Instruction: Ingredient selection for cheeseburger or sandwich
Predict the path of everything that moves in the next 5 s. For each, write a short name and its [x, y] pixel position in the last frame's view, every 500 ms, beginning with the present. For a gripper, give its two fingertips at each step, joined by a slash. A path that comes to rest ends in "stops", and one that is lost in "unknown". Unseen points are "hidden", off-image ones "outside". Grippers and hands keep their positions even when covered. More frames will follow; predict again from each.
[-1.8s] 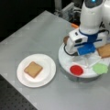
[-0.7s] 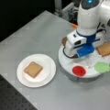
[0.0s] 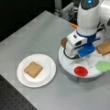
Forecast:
gripper: [78, 57]/[91, 51] [78, 57]/[91, 51] [79, 55]/[93, 50] [81, 53]/[95, 49] [83, 43]/[99, 41] [80, 34]/[97, 33] [74, 27]/[90, 26] [66, 27]/[78, 25] [61, 27]/[71, 25] [58, 29]/[67, 26] [54, 28]/[62, 26]

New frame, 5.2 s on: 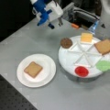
gripper: [54, 29]/[61, 26] [55, 33]/[61, 30] [57, 37]/[62, 34] [58, 40]/[64, 37] [59, 41]/[64, 38] [59, 41]/[65, 38] [61, 41]/[67, 38] [63, 42]/[68, 39] [63, 43]/[69, 39] stops

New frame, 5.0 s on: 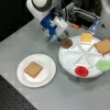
brown burger patty: [66, 43] [66, 43] [67, 42] [67, 42] [66, 40] [65, 35] [62, 29] [54, 34] [46, 39] [38, 47] [33, 51]
gripper: [64, 43]/[69, 39] [64, 42]/[68, 39] [66, 41]/[67, 40] [66, 41]/[66, 41] [66, 39]/[66, 38] [64, 33]/[65, 33] [61, 28]/[61, 27] [53, 30]/[53, 30] [45, 37]/[45, 37] [37, 47]/[37, 47] [31, 51]/[31, 51]

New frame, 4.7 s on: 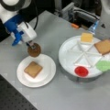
brown burger patty: [34, 50] [32, 52] [30, 55] [30, 58] [29, 60] [27, 61] [28, 63] [28, 65] [29, 65] stops
gripper: [34, 49]/[34, 49] [30, 52]/[30, 52] [29, 53]/[30, 53] [29, 57]/[29, 57] [28, 59]/[28, 59] [26, 60]/[26, 60] [27, 62]/[27, 62] [27, 63]/[28, 63] [28, 64]/[28, 64] stops

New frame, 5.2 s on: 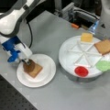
brown burger patty: [29, 66] [29, 66] [30, 67] [31, 68] [33, 70] [34, 72] stops
gripper: [28, 64]/[28, 64] [29, 65]/[29, 65] [29, 65]/[29, 65] [29, 66]/[30, 66] [27, 66]/[32, 65] [26, 65]/[32, 64] [25, 59]/[30, 59] [23, 55]/[30, 58] [30, 51]/[38, 54] [44, 48]/[53, 51] [56, 42]/[67, 47]

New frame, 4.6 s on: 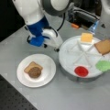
gripper: [46, 48]/[56, 51] [58, 40]/[69, 46] [66, 39]/[79, 45] [69, 42]/[82, 48] [73, 44]/[85, 51] [76, 47]/[88, 54] [75, 47]/[87, 54] [76, 47]/[89, 54] [77, 48]/[90, 55] [76, 49]/[89, 55] [76, 50]/[89, 56]

